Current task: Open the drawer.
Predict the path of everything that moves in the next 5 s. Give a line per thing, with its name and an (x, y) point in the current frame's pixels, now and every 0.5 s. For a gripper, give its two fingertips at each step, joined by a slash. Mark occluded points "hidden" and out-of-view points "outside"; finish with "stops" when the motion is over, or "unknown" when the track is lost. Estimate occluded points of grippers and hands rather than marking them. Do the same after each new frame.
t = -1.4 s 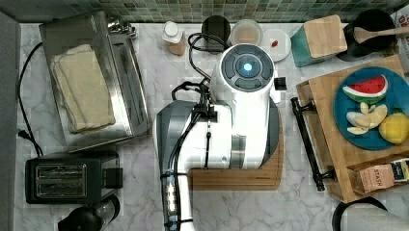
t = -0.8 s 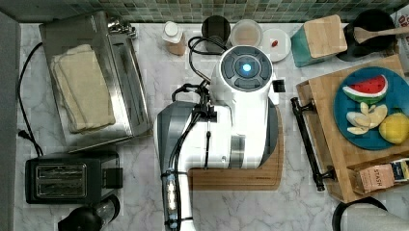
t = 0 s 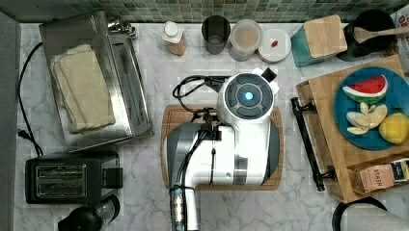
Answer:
gripper: (251, 115)/(219, 114) (280, 114)/(248, 119) (317, 130)/(286, 132) (317, 140)/(287, 144) (308, 138)/(280, 146) (316, 137)/(288, 145) (319, 138)/(290, 144) (320, 136)/(291, 142) (321, 144)/(293, 148) (319, 150)/(292, 154) (315, 148)/(288, 152)

